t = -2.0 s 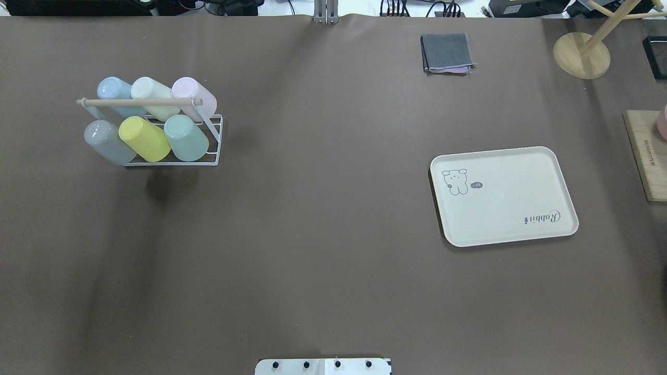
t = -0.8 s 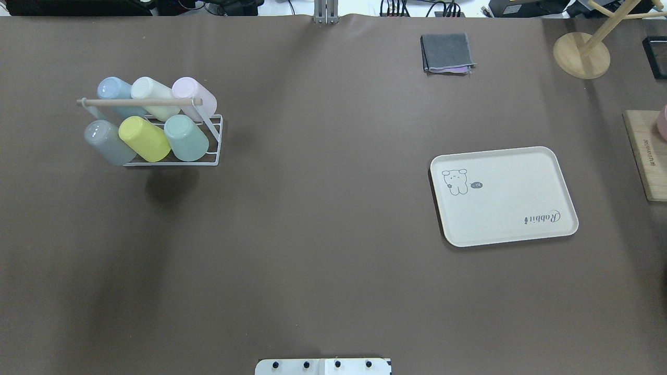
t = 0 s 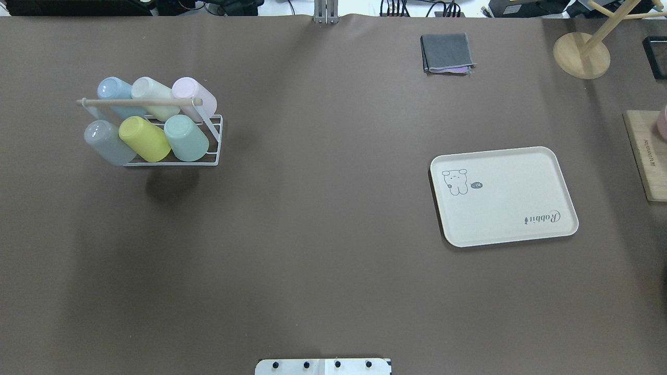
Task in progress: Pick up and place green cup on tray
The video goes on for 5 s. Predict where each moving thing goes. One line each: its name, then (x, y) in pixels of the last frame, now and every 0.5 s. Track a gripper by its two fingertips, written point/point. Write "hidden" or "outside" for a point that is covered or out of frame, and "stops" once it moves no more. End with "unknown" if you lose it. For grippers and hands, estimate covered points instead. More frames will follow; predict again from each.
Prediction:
robot's left gripper: outside outside/(22, 128) (50, 107)/(92, 131) (94, 104)/(122, 144) (141, 104)/(143, 150) (168, 102)/(148, 142) (203, 117)/(174, 151) (211, 125)/(179, 154) (207, 124)/(177, 152) (201, 121)/(172, 148) (197, 119)/(168, 146)
robot's right gripper: outside outside (610, 128)/(647, 133) (568, 152)/(602, 153) (550, 172)/(580, 171) (542, 179)/(564, 178) (544, 180)/(562, 179) (549, 183)/(567, 182) (552, 184)/(564, 183) stops

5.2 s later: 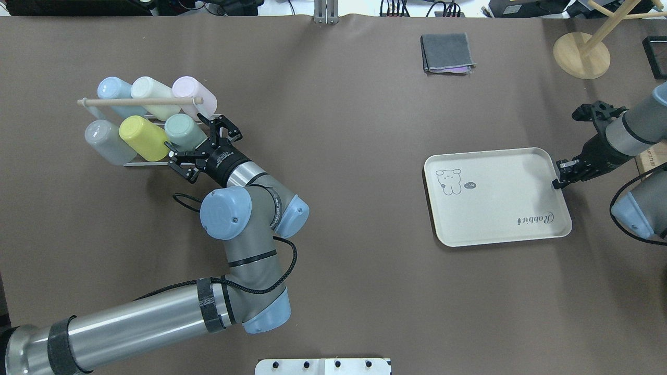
green cup: (187, 136) (187, 135) (187, 134) (184, 133) (180, 128) (175, 121) (170, 116) (170, 125) (202, 152) (235, 149) (275, 142)
white rabbit tray: (497, 197) (502, 190) (508, 177) (483, 146) (440, 133) (390, 133) (344, 134) (334, 139) (333, 149) stops
robot's left gripper: (197, 117)/(168, 143) (196, 114)/(166, 139) (194, 115)/(163, 140) (186, 117)/(163, 136) (183, 114)/(159, 133) (178, 103)/(152, 123) (172, 99)/(148, 124) (177, 112)/(169, 145) (185, 140)/(195, 172) (217, 141)/(233, 169) (261, 144)/(286, 162)
robot's right gripper: (556, 185)/(558, 185) (561, 177)/(563, 176) (570, 161)/(571, 161) (539, 129)/(540, 129) (494, 120)/(495, 120) (442, 130)/(443, 130) (410, 131)/(411, 131) (397, 139)/(399, 139) (396, 142)/(398, 142) (396, 124)/(424, 128) (463, 87)/(499, 97)

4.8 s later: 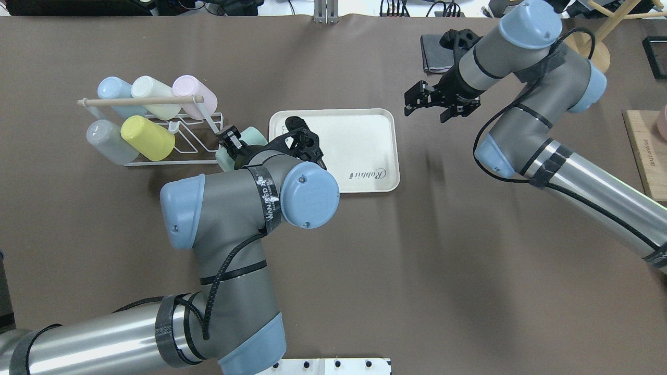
green cup: (242, 149) (307, 135) (332, 123) (335, 119) (337, 115) (335, 115) (329, 117) (326, 119) (328, 121) (329, 125) (330, 130)
robot's left gripper: (237, 143)/(258, 166) (295, 135)/(320, 150) (316, 120)/(343, 129) (322, 116)/(349, 123) (327, 117)/(354, 122) (318, 118)/(344, 121) (311, 120)/(338, 121) (314, 123)/(340, 123) (317, 124)/(343, 123) (317, 126)/(343, 126) (318, 132)/(344, 133)
robot's right gripper: (428, 101)/(462, 109) (506, 86)/(548, 91) (620, 106)/outside outside outside outside outside outside stops

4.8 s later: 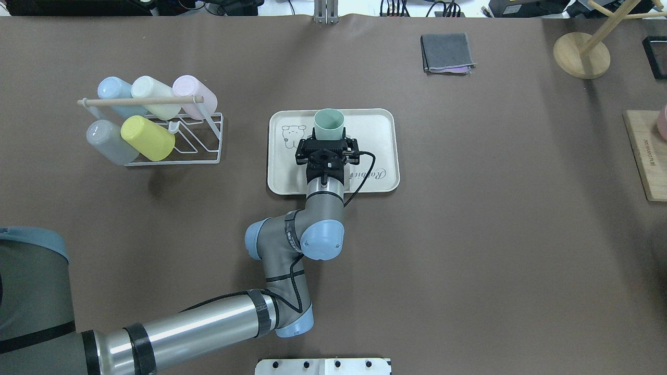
green cup: (329, 127) (330, 135) (330, 142) stops
robot's left gripper: (317, 129)/(343, 129) (316, 138)/(350, 138) (313, 141)/(350, 142) (313, 140)/(351, 140) (316, 137)/(355, 142) (321, 115)/(360, 127) (315, 79)/(354, 96) (251, 52)/(291, 69) (130, 49)/(171, 60) (11, 67)/(54, 76) outside

